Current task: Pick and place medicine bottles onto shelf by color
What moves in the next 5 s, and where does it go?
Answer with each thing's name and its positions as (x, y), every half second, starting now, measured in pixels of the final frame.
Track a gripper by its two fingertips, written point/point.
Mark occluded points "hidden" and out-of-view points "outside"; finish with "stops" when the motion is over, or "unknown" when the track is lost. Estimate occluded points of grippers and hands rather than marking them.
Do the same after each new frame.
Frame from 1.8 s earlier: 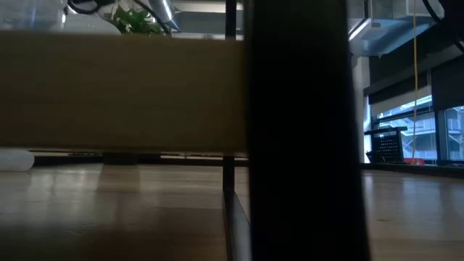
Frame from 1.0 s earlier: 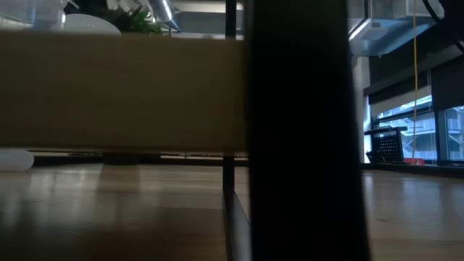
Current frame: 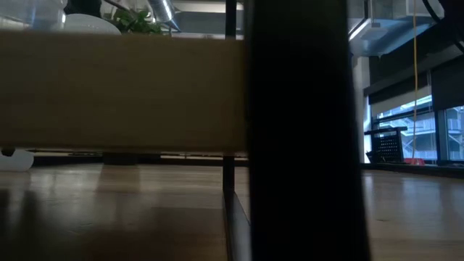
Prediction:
left gripper: (8, 157)/(36, 152) (11, 160)/(37, 155) (13, 164)/(38, 157) (12, 169)/(36, 162) (12, 173)/(36, 165) (20, 172)/(39, 165) (31, 149)/(50, 144) (45, 127)/(63, 124) (60, 109)/(78, 108) (76, 100)/(94, 100) (88, 110)/(107, 110)

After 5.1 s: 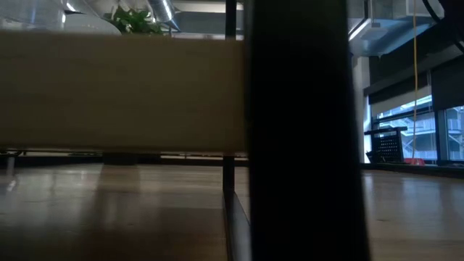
left gripper: (91, 112)/(109, 112) (94, 127)/(117, 127) (95, 132)/(118, 132) (96, 136)/(120, 136) (95, 139)/(122, 139) (90, 135)/(127, 135) (89, 123)/(129, 123) (87, 111)/(130, 111) (87, 118)/(130, 118) (88, 133)/(130, 133) (91, 137)/(126, 137)

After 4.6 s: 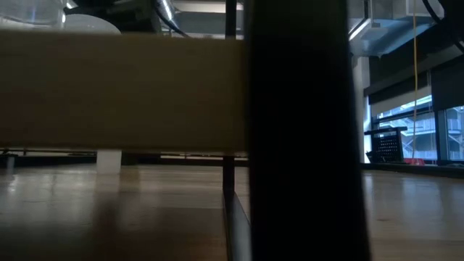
left gripper: (88, 136)/(130, 136) (92, 137)/(125, 137) (96, 138)/(120, 138) (92, 109)/(116, 109) (82, 83)/(107, 83) (63, 62)/(89, 62) (51, 51)/(76, 51) outside outside outside outside

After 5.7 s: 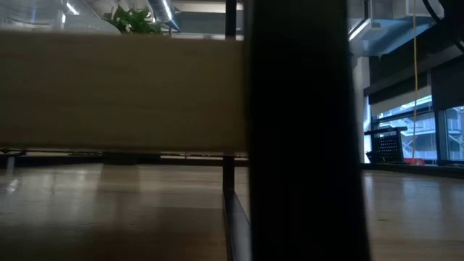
right gripper: outside outside outside outside outside outside outside outside outside (311, 22)/(320, 37) (322, 44)/(329, 59)

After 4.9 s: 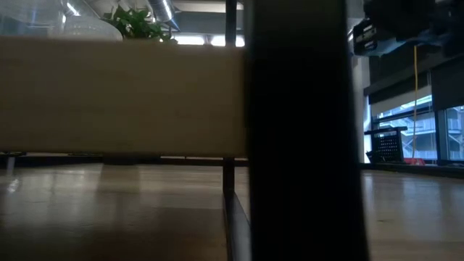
right gripper: (320, 40)/(328, 55) (328, 62)/(335, 76) (335, 84)/(342, 96) (340, 100)/(347, 110) (341, 104)/(348, 114) stops

